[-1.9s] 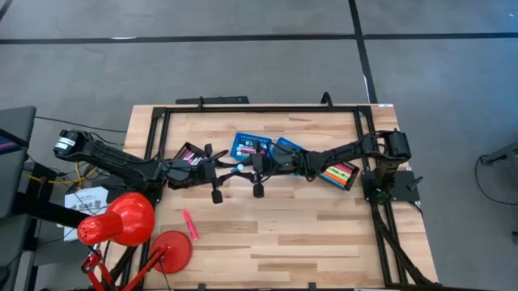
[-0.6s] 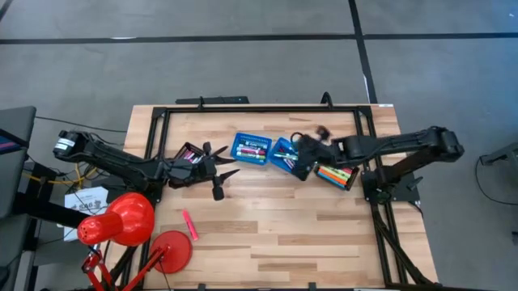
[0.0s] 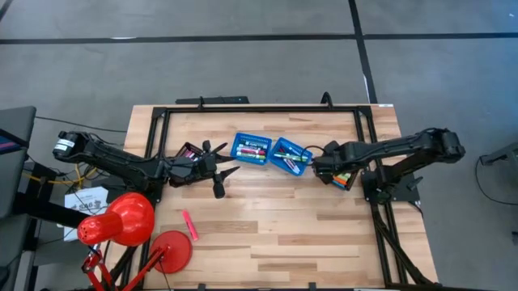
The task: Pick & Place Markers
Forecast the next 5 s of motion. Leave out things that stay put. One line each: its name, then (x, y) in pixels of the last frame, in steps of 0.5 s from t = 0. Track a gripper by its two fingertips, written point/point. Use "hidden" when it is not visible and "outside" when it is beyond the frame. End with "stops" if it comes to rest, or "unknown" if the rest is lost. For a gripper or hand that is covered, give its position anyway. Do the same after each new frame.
pink marker: (190, 225) (190, 225) (190, 225) (190, 225) (190, 225) (190, 225) (208, 204) (226, 182) (236, 169) (239, 170) (242, 170)
robot's left gripper: (238, 158)/(240, 166) (238, 158)/(240, 166) (238, 158)/(240, 166) (231, 192)/(229, 199) (201, 219)/(198, 225) (193, 222)/(189, 229) (200, 216)/(199, 219) (230, 175)/(231, 178) (239, 165)/(240, 169) (240, 168)/(241, 172) (245, 167)/(246, 171)
robot's right gripper: (336, 165)/(339, 162) (341, 167)/(347, 165) (325, 164)/(329, 160) (292, 162)/(295, 157) (292, 164)/(294, 160) (292, 165)/(294, 160) (292, 165)/(294, 160) (279, 151)/(281, 146) (255, 169)/(255, 162) (243, 171)/(243, 164) (241, 171)/(241, 165)

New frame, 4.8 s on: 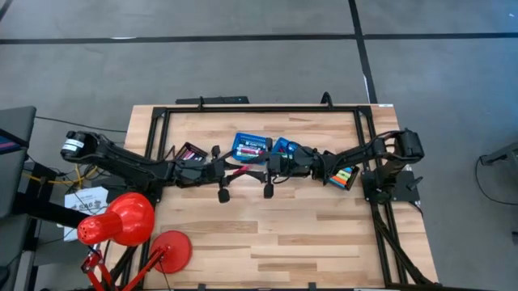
pink marker: (241, 171) (242, 170) (243, 169) (245, 168) (293, 153) hidden (338, 177) stops
robot's right gripper: (241, 170)/(241, 163) (241, 171)/(242, 164) (241, 169)/(242, 166) (242, 169)/(242, 166) (275, 153)/(277, 150) (334, 158)/(337, 156) (334, 166)/(337, 164) (336, 167)/(339, 165) (335, 166)/(340, 163) (319, 163)/(323, 159) (296, 159)/(297, 152)

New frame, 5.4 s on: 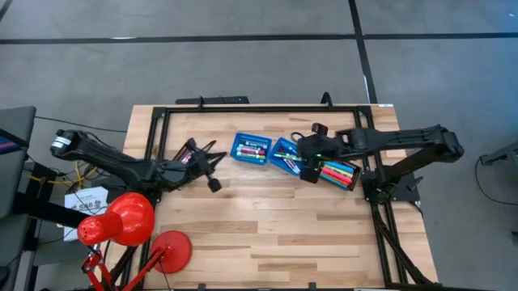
robot's left gripper: (227, 152)/(227, 152) (204, 156)/(204, 156) (196, 171)/(196, 172) (192, 179)/(192, 179) (197, 175)/(197, 175) (198, 174)/(197, 174) (202, 176)/(202, 177) (206, 179)/(206, 179) stops
robot's right gripper: (297, 156)/(299, 150) (313, 157)/(313, 150) (339, 150)/(339, 144) (347, 156)/(347, 149) (337, 157)/(337, 151) (327, 165)/(326, 159) (324, 168)/(323, 162) stops

